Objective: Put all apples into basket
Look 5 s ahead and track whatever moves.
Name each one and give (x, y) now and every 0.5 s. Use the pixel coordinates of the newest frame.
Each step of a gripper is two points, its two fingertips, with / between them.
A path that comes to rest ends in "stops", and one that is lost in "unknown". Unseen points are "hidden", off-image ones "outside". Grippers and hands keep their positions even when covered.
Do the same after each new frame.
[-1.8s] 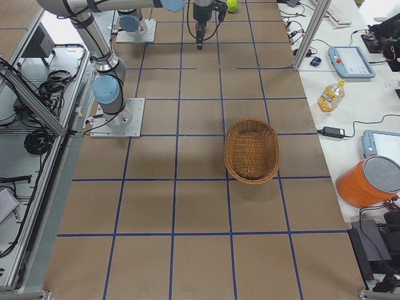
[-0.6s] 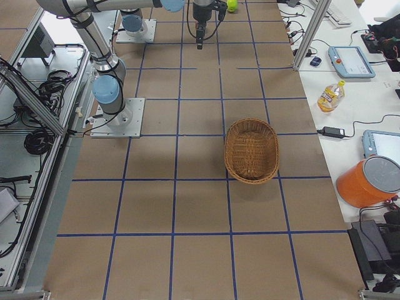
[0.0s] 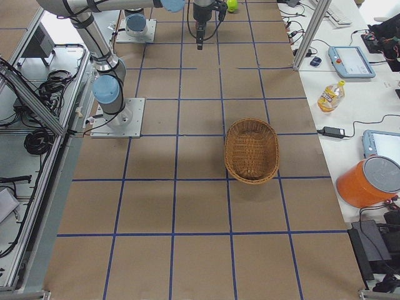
red-yellow apple: hidden hidden hidden hidden (214, 31) (218, 48) (223, 64) (223, 67) (224, 69) stops
robot's left gripper: (204, 9)/(204, 16) (201, 17)/(201, 24) (203, 22)/(203, 28) (206, 20)/(206, 25) (215, 28)/(216, 33) (223, 50)/(224, 55) (225, 63)/(225, 69) (229, 55)/(231, 63) (225, 18)/(227, 25) outside/(214, 3) outside/(205, 1)
robot's right gripper: (202, 38)/(200, 49) (202, 38)/(200, 50) (202, 38)/(200, 50) (202, 39)/(199, 51) (200, 40)/(198, 51) (201, 40)/(198, 51) (202, 41)/(199, 53) (206, 45)/(203, 57) (219, 52)/(217, 65) (228, 50)/(228, 62) (227, 60)/(228, 71)

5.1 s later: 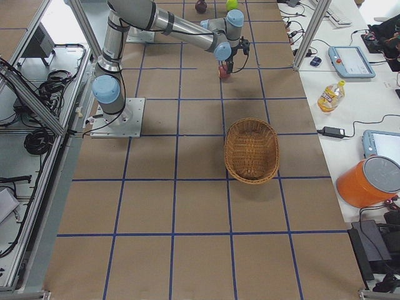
red-yellow apple: (224, 71) (224, 71) (224, 71) (228, 76) (236, 85) (242, 101) (244, 140) (249, 161) (256, 170) stops
dark red apple: (201, 7) (201, 7) (201, 6) (202, 4) hidden hidden (229, 61) (229, 62) (230, 64) hidden hidden
robot's left gripper: outside/(203, 1) (201, 3)/(199, 8) (201, 5)/(199, 10) (207, 4)/(205, 9) (215, 19)/(215, 24) (225, 41)/(227, 46) (227, 56)/(228, 64) (227, 56)/(229, 64) (231, 26)/(232, 34) (232, 2)/(233, 9) outside/(232, 5)
robot's right gripper: (227, 62)/(228, 73) (226, 63)/(228, 75) (225, 65)/(226, 77) (226, 65)/(227, 75) (235, 61)/(235, 72) (243, 96)/(245, 108) (246, 135)/(249, 149) (246, 161)/(250, 176) (248, 157)/(253, 173) (250, 113)/(254, 128) (246, 65)/(246, 78)

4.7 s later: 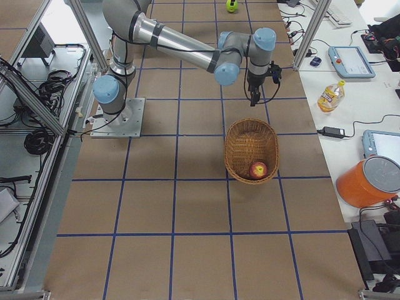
dark red apple: hidden (230, 64) (230, 64) (230, 64) (230, 65) (232, 65) (237, 62) (240, 92) (243, 124) (245, 148) (244, 152)
green apple: (232, 6) (232, 6) (232, 6) (232, 6) (232, 6) (232, 5) (232, 2) (234, 16) (234, 34) (228, 56) (226, 62)
robot's left gripper: outside/(232, 6) outside/(233, 6) outside/(233, 8) outside/(232, 8) (232, 1)/(231, 10) (232, 1)/(231, 10) outside/(231, 7) (236, 9)/(234, 17) (235, 33)/(234, 39) (228, 54)/(227, 60) (223, 62)/(223, 69)
robot's right gripper: (250, 89)/(252, 103) (243, 56)/(242, 69) (236, 53)/(235, 66) (233, 55)/(230, 67) (231, 57)/(228, 69) (231, 59)/(229, 70) (237, 55)/(234, 66) (244, 79)/(243, 92) (240, 119)/(242, 133) (242, 143)/(245, 157) (243, 140)/(246, 156)

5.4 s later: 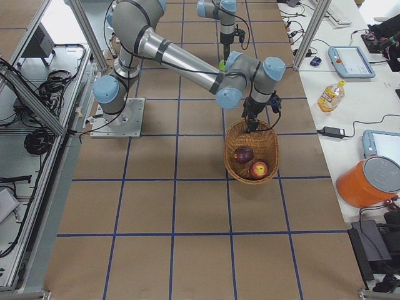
green apple: (224, 66) (223, 67) (223, 68) (224, 68) (224, 68) (224, 68) (228, 65) (231, 63) (236, 68) (241, 99) (247, 131)
robot's left gripper: (226, 56)/(226, 65) (231, 25)/(231, 32) outside outside outside stops
robot's right gripper: (244, 119)/(247, 134) (245, 86)/(246, 99) (241, 56)/(239, 69) (236, 54)/(235, 67) (231, 58)/(230, 70) (225, 61)/(225, 73) (224, 63)/(223, 74) (226, 60)/(225, 70) (239, 60)/(237, 70) (248, 96)/(248, 108) (249, 121)/(250, 134)

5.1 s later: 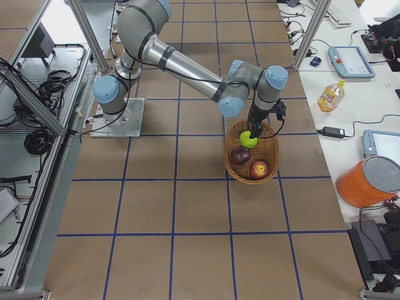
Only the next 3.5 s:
green apple: (249, 139) (262, 153) stops
robot's right gripper: (250, 123)/(251, 137) (245, 112)/(246, 128) (224, 73)/(224, 89) (211, 43)/(211, 56) (204, 38)/(203, 49) (202, 38)/(201, 50) stops

